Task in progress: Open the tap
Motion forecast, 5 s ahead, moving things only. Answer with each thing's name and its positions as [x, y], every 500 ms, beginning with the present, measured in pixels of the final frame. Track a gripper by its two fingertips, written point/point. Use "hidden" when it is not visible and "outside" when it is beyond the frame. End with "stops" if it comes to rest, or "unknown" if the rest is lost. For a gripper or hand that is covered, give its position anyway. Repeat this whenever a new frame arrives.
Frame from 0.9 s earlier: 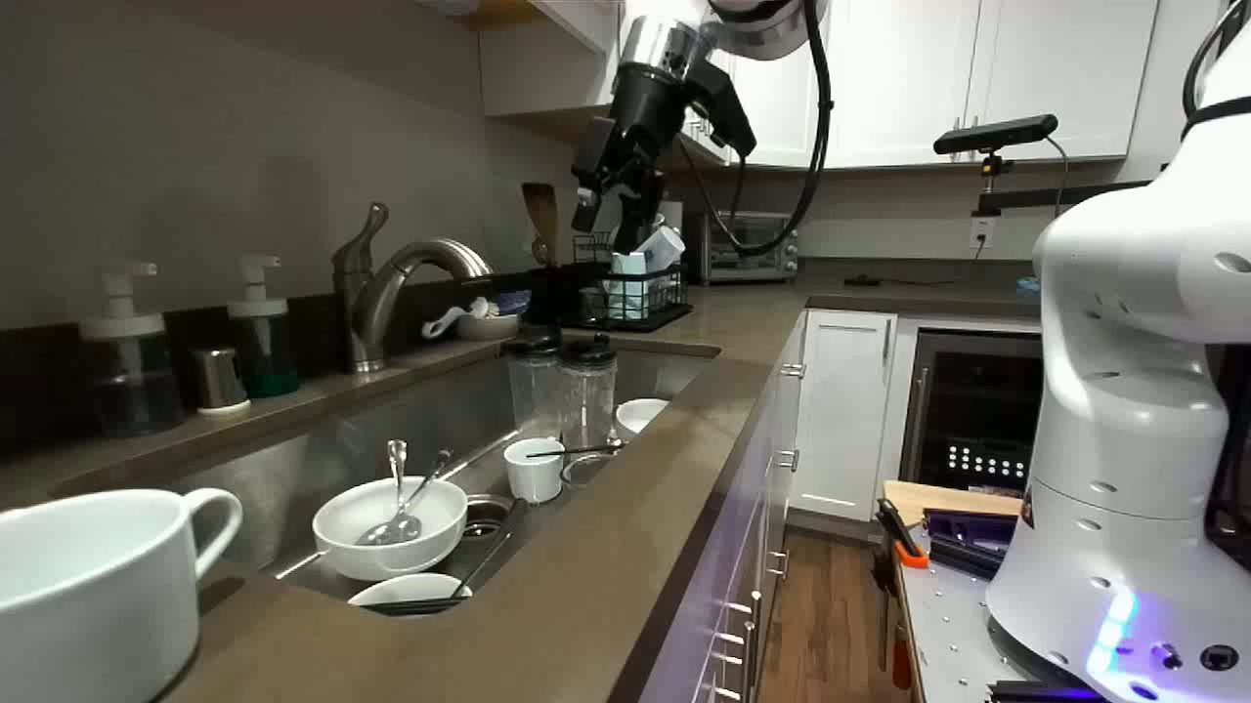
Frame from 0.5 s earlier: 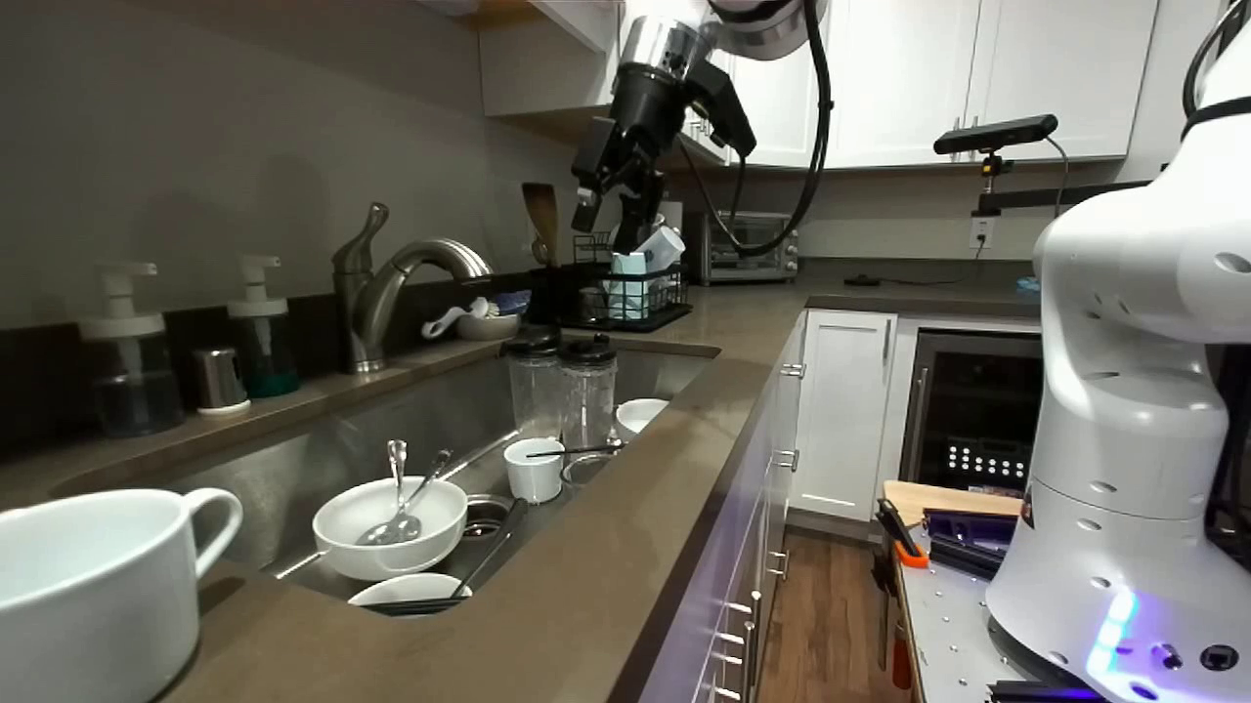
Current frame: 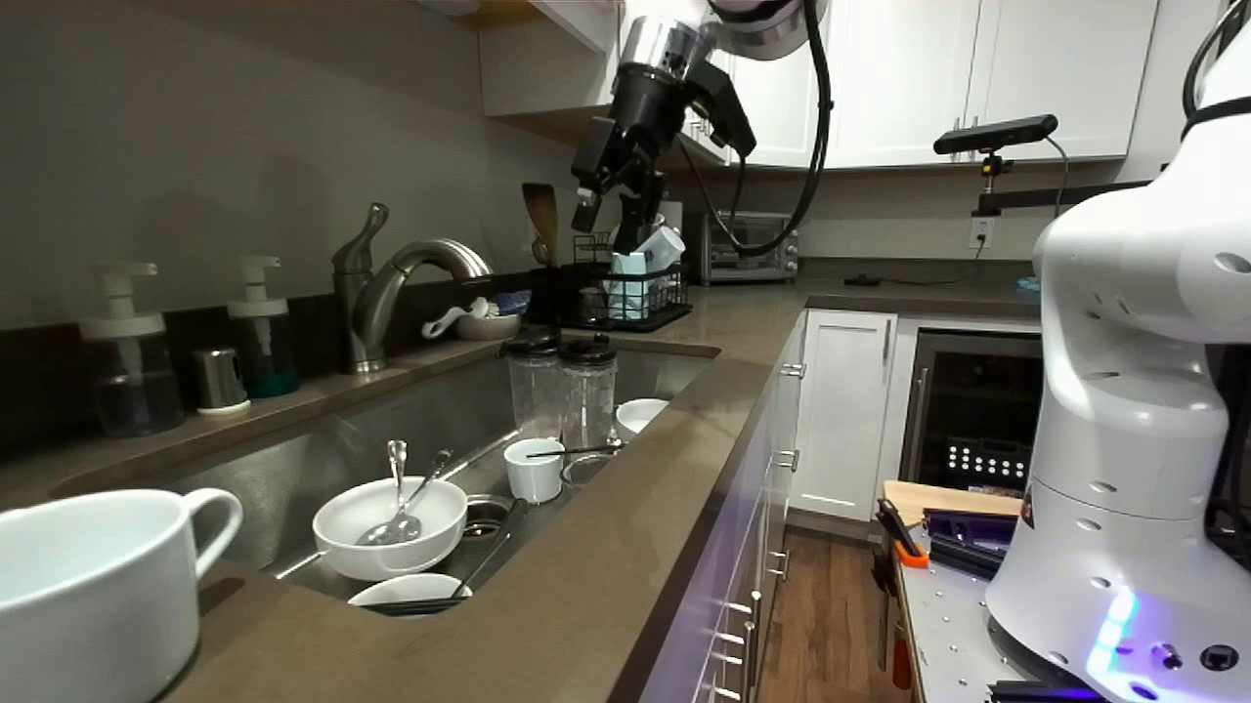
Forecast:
gripper: [620, 254]/[583, 235] [592, 224]/[552, 202] [500, 172]/[454, 153] [424, 190]/[387, 182] [389, 206]/[378, 205] [382, 221]/[371, 221] [379, 225]/[377, 226] [378, 232]/[377, 232] [386, 234]/[386, 234] [385, 231]/[385, 231] [378, 225]/[378, 225]

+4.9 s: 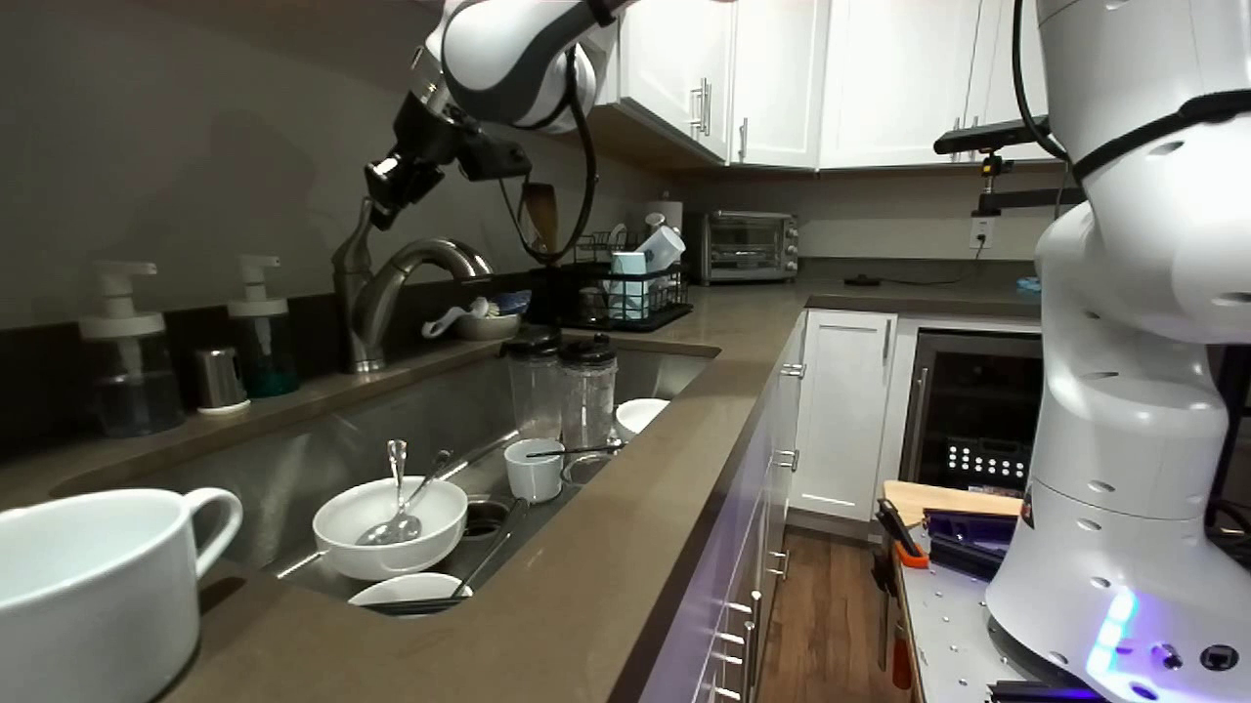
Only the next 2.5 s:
gripper: [380, 226]/[380, 226] [375, 222]/[375, 222] [375, 222]/[375, 222] [383, 218]/[383, 218] [387, 200]/[386, 200] [421, 215]/[420, 215]

